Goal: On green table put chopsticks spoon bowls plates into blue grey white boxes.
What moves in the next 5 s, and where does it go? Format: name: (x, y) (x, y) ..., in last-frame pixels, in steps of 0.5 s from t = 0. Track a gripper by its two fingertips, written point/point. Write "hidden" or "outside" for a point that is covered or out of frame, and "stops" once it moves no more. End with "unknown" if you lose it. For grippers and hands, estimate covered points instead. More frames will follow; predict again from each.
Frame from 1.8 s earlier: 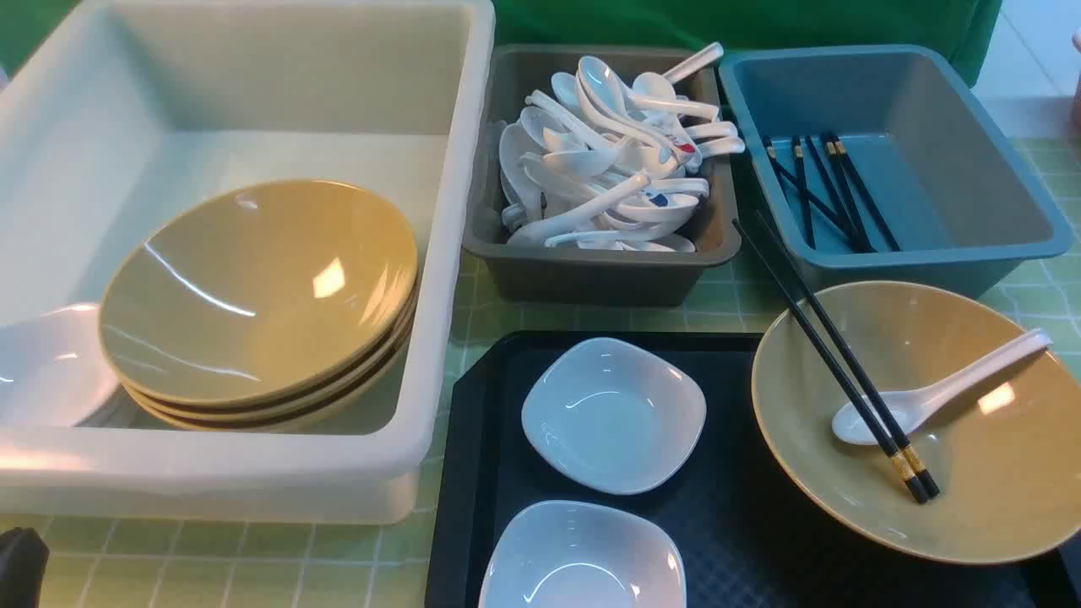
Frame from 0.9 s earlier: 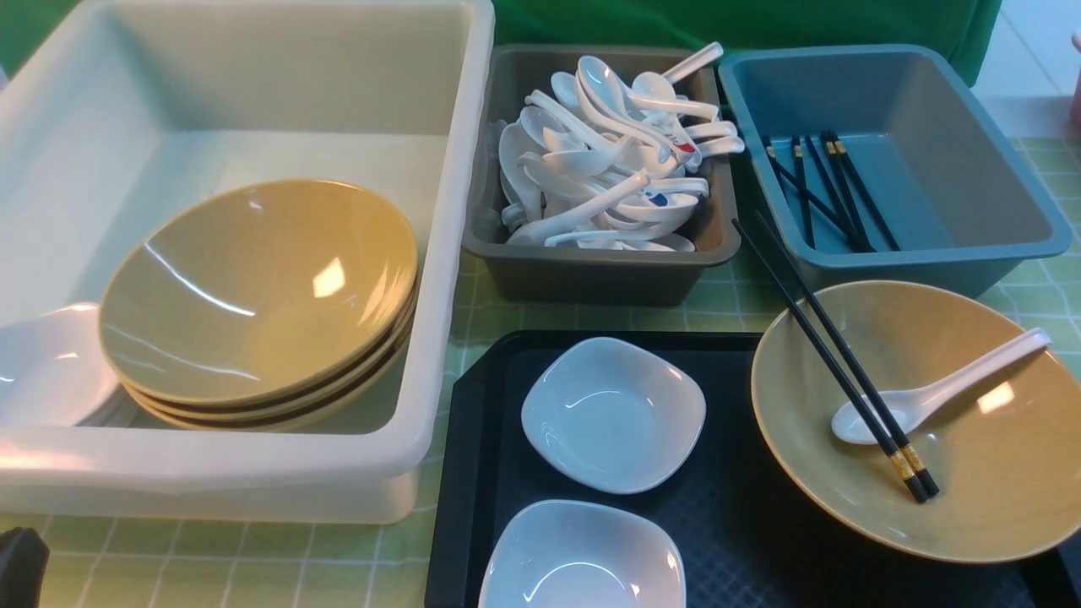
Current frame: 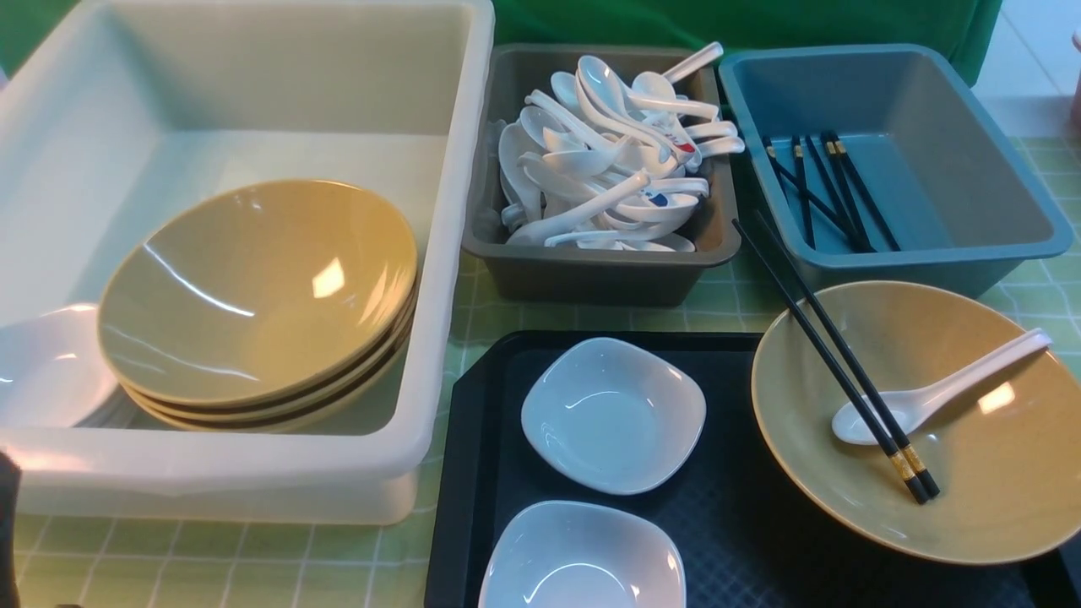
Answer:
pair of black chopsticks: (840, 360) (840, 360) (840, 360) (840, 360) (843, 345) (847, 331) (850, 242) (853, 135) (833, 182) stops
robot's left gripper: outside outside outside (285, 304)/(285, 304) (484, 296)/(484, 296) (495, 316)/(495, 316) (527, 257)/(527, 257) (598, 268)/(598, 268) (608, 278)/(608, 278) (579, 399)/(579, 399) (544, 413)/(544, 413)
robot's right gripper: outside outside outside (967, 331)/(1003, 318) (812, 359)/(860, 330) (828, 343)/(839, 337) (891, 97)/(904, 98) (861, 110)/(872, 113) (841, 147)/(876, 155) (950, 152)/(952, 82) (954, 376)/(927, 311)

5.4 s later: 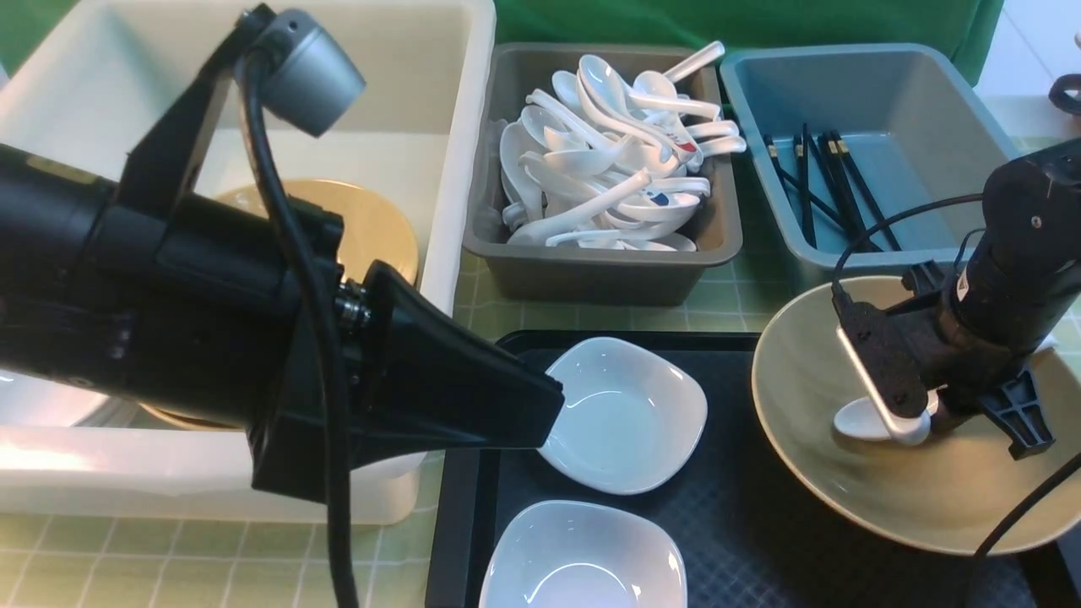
white soup spoon: (932, 393) (806, 210) (694, 90) (647, 81) (639, 98) stops
large tan bowl: (926, 415) (926, 415) (926, 415) (926, 415) (926, 415) (926, 415) (926, 415) (900, 421) (771, 404) (545, 343) (318, 281)
robot's left gripper: (543, 414)/(543, 414) (543, 414)/(543, 414) (533, 421)/(533, 421) (530, 413)/(530, 413) (538, 289)/(538, 289) (687, 365)/(697, 369) (706, 344)/(780, 358) (759, 383)/(764, 383) (680, 251)/(683, 251) (203, 214)/(206, 212) (87, 290)/(88, 288)
robot's right gripper: (932, 406)/(917, 374) (861, 296)/(860, 268) (652, 46)/(670, 38) (629, 44)/(670, 33) (779, 26)/(802, 8) (963, 215)/(965, 213) (1075, 400)/(1078, 397) outside (1060, 331)/(1065, 325) (949, 116)/(954, 108) (811, 231)/(814, 220)

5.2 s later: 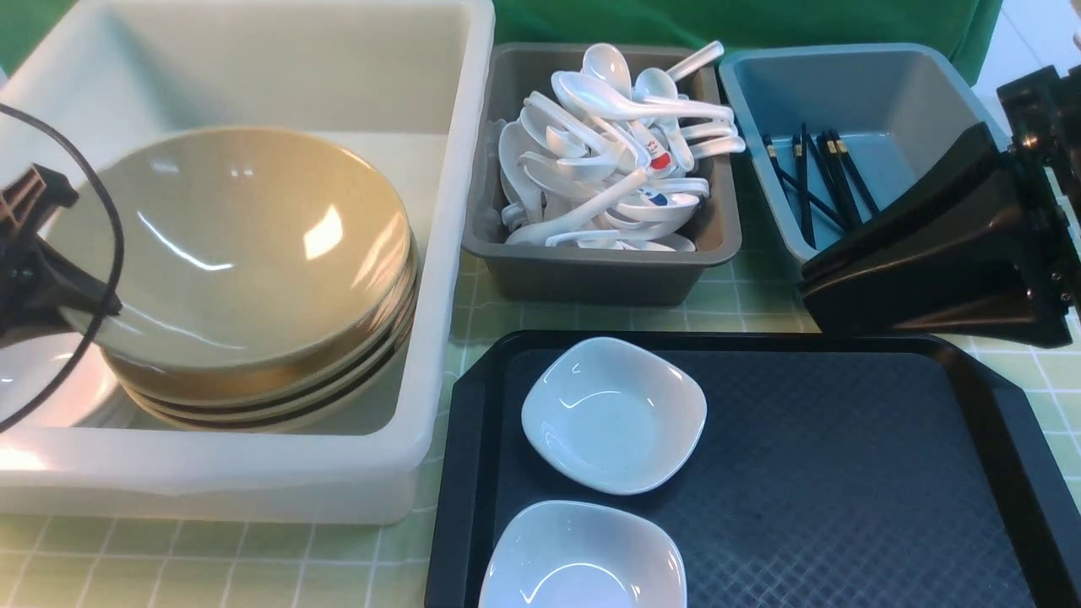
large tan bowl: (228, 257) (237, 270) (247, 279) stops
small white dish: (613, 415) (613, 415) (613, 415) (613, 415) (613, 415) (612, 412) (606, 397) (621, 410) (626, 414) (670, 429) (710, 383)
robot's left gripper: (104, 305)/(106, 303) (112, 317)/(117, 311) (86, 329)/(131, 282) (184, 207)/(263, 178) (543, 335)/(612, 359) (560, 358)/(624, 379) (549, 375)/(610, 396) (551, 374)/(613, 394) (549, 371)/(612, 389) (599, 408)/(616, 412) (663, 370)/(665, 370)
robot's right gripper: (811, 238)/(814, 226) (816, 266)/(818, 250) (816, 269)/(819, 250) (821, 274)/(824, 251) (819, 270)/(823, 244) (820, 278)/(825, 248) stops

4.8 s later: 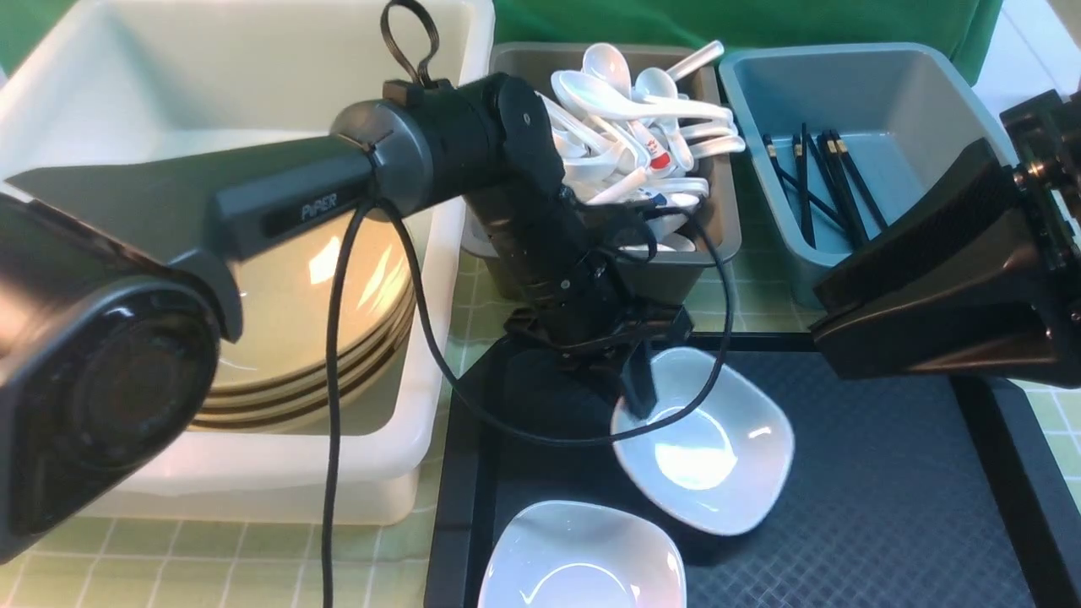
small white dish: (703, 441) (633, 305) (211, 199) (20, 262) (27, 355) stops
small white dish: (583, 578) (583, 578) (583, 578) (583, 578) (583, 578) (583, 578) (583, 578) (583, 578) (596, 580) (508, 508) (241, 321)
robot's left gripper: (636, 411)/(638, 412) (610, 245)/(612, 245) (150, 218)/(152, 217) outside outside outside (472, 354)/(533, 390) (572, 475)/(582, 527) (574, 528)/(577, 555) (592, 479)/(593, 481) (333, 141)/(335, 140)
robot's right gripper: (819, 282)/(825, 246) (804, 268)/(808, 232) (784, 191)/(794, 158) (747, 218)/(758, 189) (750, 240)/(759, 210) (759, 267)/(766, 237) (838, 254)/(840, 211) stops

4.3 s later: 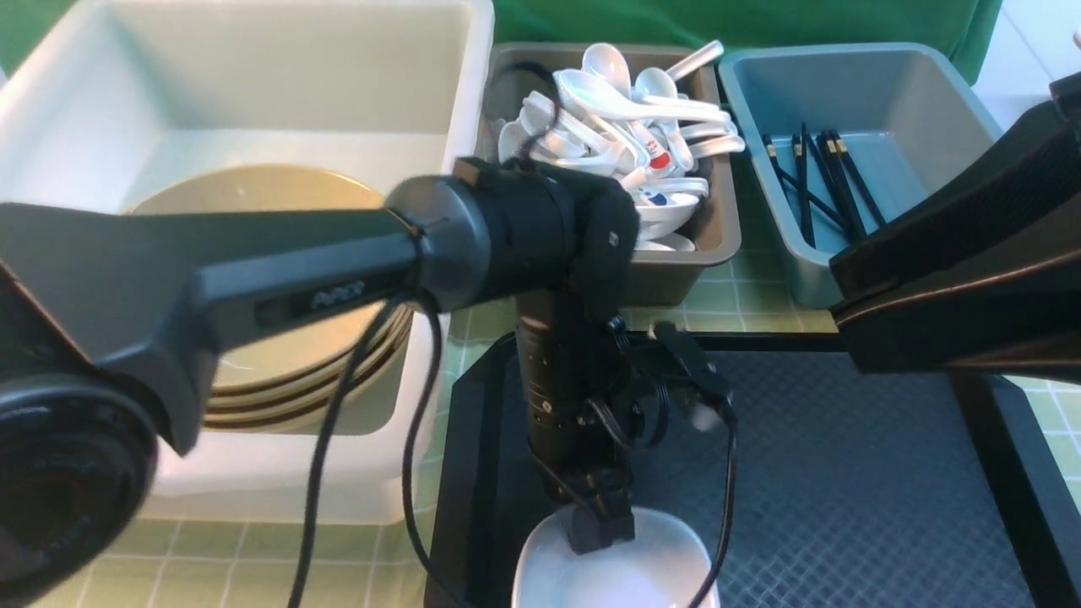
small white dish: (615, 583) (348, 396) (80, 210) (11, 288) (20, 350) (25, 358) stops
robot's left gripper: (588, 535)/(590, 540) (511, 270)/(513, 271) outside outside outside outside (28, 85)/(122, 68) (256, 156)/(256, 156) (103, 450)/(103, 450) (109, 492)/(109, 492) (92, 491)/(92, 491)
robot's right gripper: (840, 252)/(843, 213) (840, 253)/(843, 212) (819, 212)/(824, 174) (804, 235)/(808, 198) (798, 270)/(801, 233) (798, 270)/(801, 233) (815, 186)/(832, 154) outside outside outside outside

